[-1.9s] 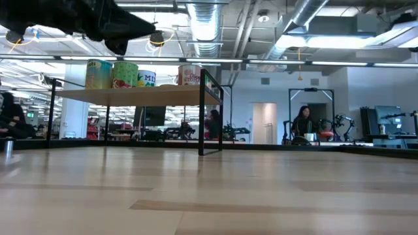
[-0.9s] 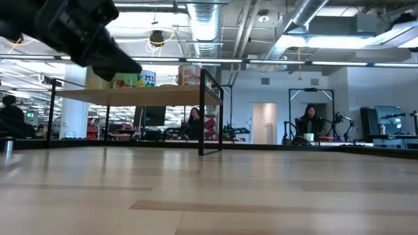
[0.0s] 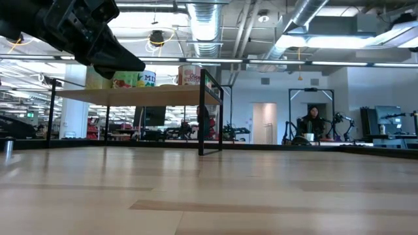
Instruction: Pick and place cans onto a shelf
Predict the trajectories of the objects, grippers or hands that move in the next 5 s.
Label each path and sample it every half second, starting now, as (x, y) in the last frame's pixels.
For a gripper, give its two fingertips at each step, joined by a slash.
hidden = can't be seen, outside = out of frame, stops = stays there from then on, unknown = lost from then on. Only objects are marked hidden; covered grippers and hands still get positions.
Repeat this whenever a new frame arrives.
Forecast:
teal tuna can: hidden (416, 167) (322, 163) (313, 159) (267, 137) (201, 123) (155, 133) (145, 146) (142, 150) (142, 150) (143, 135)
robot's left gripper: (144, 67)/(144, 67) (144, 67)/(144, 67) (142, 70)/(142, 70) (141, 72)/(141, 72) (142, 70)/(142, 70) (143, 68)/(143, 68) (143, 68)/(143, 68) (143, 69)/(143, 69) (136, 71)/(136, 71) (132, 75)/(132, 75) (132, 115)/(126, 114)
robot's right gripper: outside outside (312, 130)/(308, 132) (377, 136)/(344, 135) (324, 155)/(321, 154) (192, 96)/(191, 96) (155, 132)/(155, 132) (140, 129)/(141, 128) (151, 94)/(151, 94) (198, 74)/(198, 75) (238, 78)/(238, 78)

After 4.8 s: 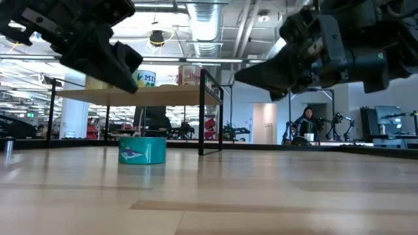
teal tuna can: (142, 150) (143, 111) (145, 72) (153, 66) (160, 78) (161, 84) stops
robot's left gripper: (135, 90)/(133, 89) (140, 145)/(130, 150) (135, 99)/(135, 99) (165, 58)/(165, 58) (166, 76)/(166, 76) (168, 81)/(168, 81) (168, 81)/(168, 81) (167, 59)/(167, 58) (168, 29)/(167, 27) (150, 30)/(149, 29) (124, 30)/(124, 30)
robot's right gripper: (235, 75)/(235, 75) (237, 76)/(237, 76) (237, 76)/(237, 76) (237, 77)/(237, 78) (238, 80)/(238, 80) (238, 80)/(238, 80) (238, 80)/(238, 80) (238, 80)/(238, 80) (244, 71)/(244, 71) (272, 67)/(272, 67) (301, 68)/(301, 68)

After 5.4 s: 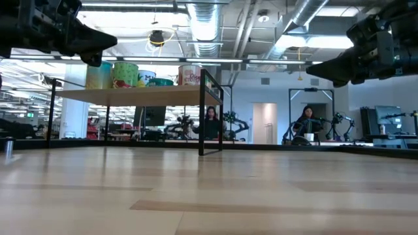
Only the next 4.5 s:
robot's left gripper: (116, 40)/(116, 40) (108, 51)/(108, 51) (110, 53)/(110, 53) (113, 58)/(113, 58) stops
robot's right gripper: (307, 69)/(307, 70) (312, 66)/(312, 66) (312, 69)/(312, 69) (313, 81)/(313, 82) (317, 95)/(316, 96) stops

